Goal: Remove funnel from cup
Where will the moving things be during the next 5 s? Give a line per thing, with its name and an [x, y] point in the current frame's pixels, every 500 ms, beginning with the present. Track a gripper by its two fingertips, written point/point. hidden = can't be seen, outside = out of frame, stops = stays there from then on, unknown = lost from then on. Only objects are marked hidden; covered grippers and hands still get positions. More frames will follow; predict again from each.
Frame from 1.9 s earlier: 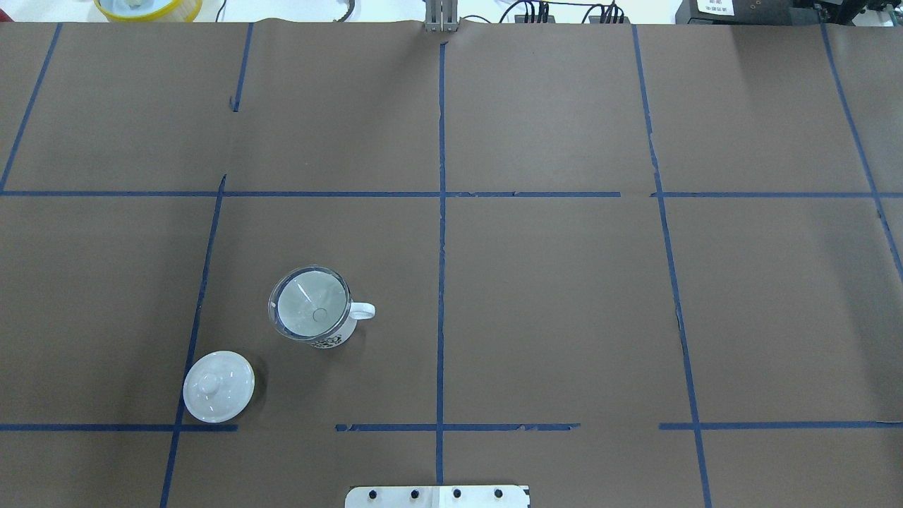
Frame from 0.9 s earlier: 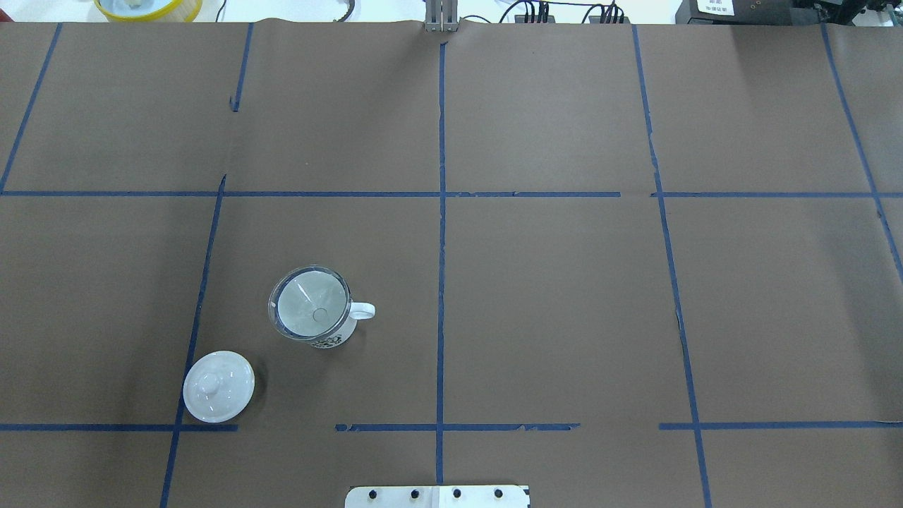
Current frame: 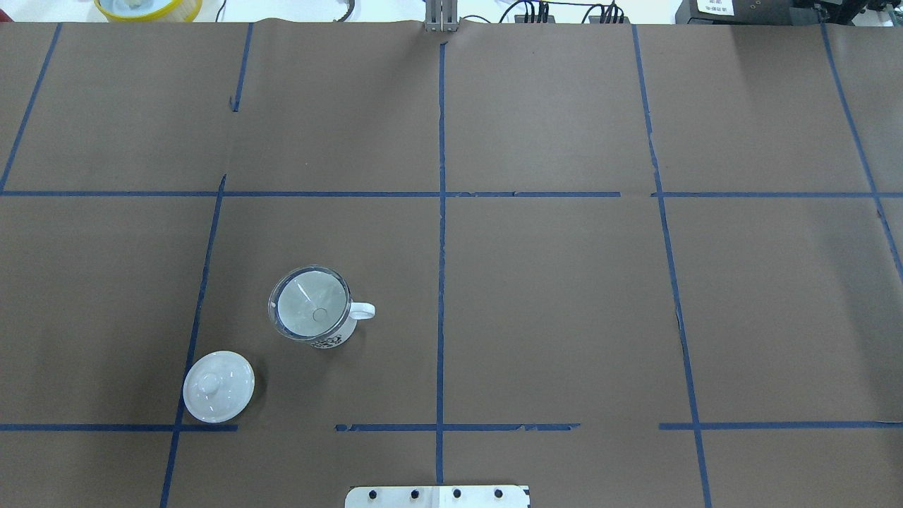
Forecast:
clear funnel: [310, 303] [310, 303] [310, 303] [310, 303] [310, 303] [310, 303] [310, 303] [310, 303] [310, 303] [296, 292] [288, 249]
robot's left gripper: outside outside [136, 189]/[194, 162] [254, 248]/[310, 216] [295, 296]/[349, 267] [309, 305]/[359, 279] [322, 302]/[358, 284] [331, 298]/[360, 284] [339, 295]/[355, 287] [341, 284]/[343, 283] [321, 242]/[323, 241]

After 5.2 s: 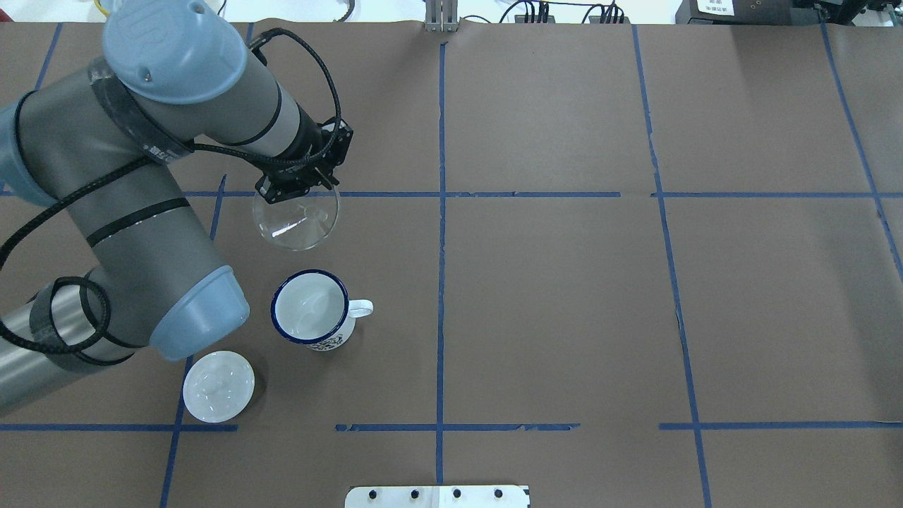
clear funnel: [296, 212] [308, 148] [297, 108] [289, 131] [297, 148] stops
robot's left gripper: [329, 194]/[331, 192] [338, 97]/[339, 95] [302, 72]/[302, 70] [285, 97]/[286, 95] [303, 127]/[303, 125] [302, 125]/[302, 123] [307, 123]/[307, 121] [304, 130]/[312, 108] [282, 159]/[315, 123] [207, 215]/[256, 182] [170, 336]/[219, 296]

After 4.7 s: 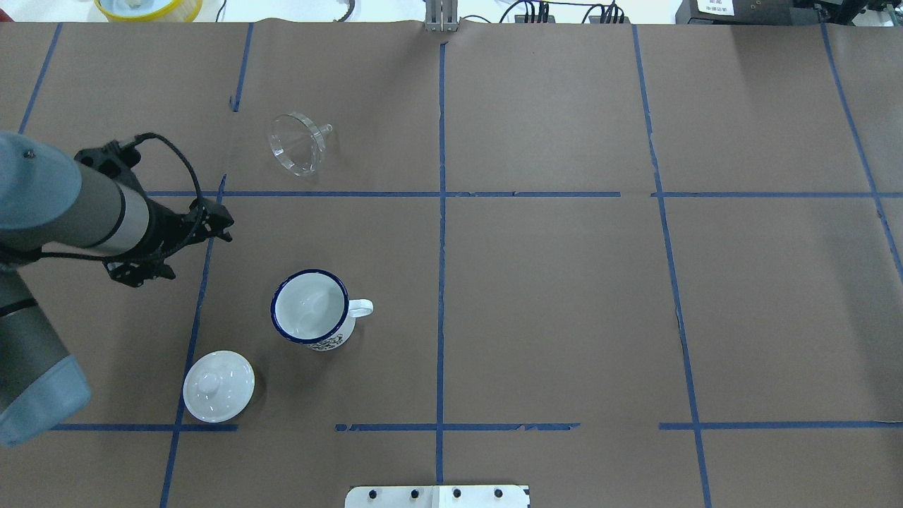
white lid with knob: [219, 387] [219, 387] [219, 387] [218, 388] [218, 384] [228, 368] [250, 342] [272, 315] [289, 301] [299, 301] [308, 302]
robot's left gripper: [184, 254]/[235, 221] [169, 364]/[217, 321] [184, 412]/[225, 367] [194, 412]/[229, 373] [205, 396]/[225, 373] [203, 381]/[218, 362] [208, 337]/[224, 316] [264, 308]/[280, 288] [286, 305]/[302, 286] [296, 307]/[312, 288] [296, 307]/[311, 289]

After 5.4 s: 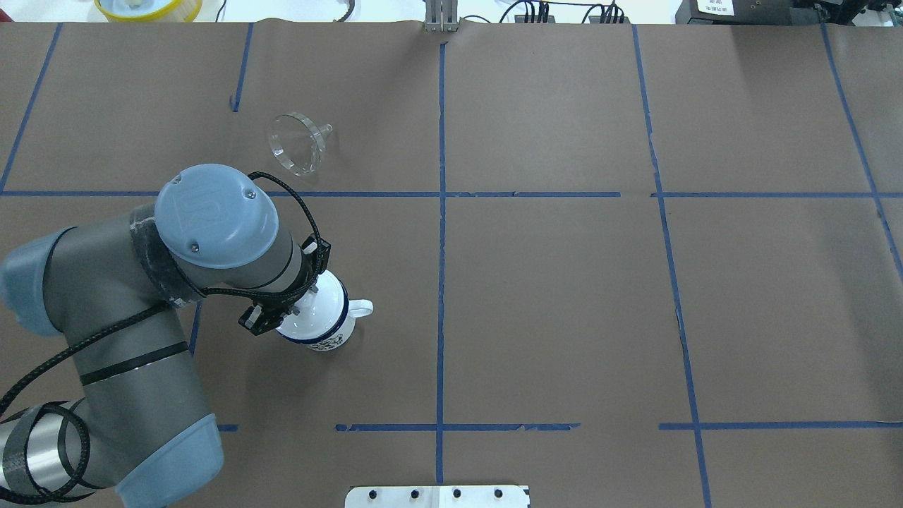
robot's left gripper: [296, 309]/[312, 290] [298, 309]/[314, 291] [299, 309]/[314, 291] [297, 310]/[313, 291] [284, 324]/[324, 278] [260, 304]/[311, 259] [132, 215]/[201, 190] outside outside outside outside

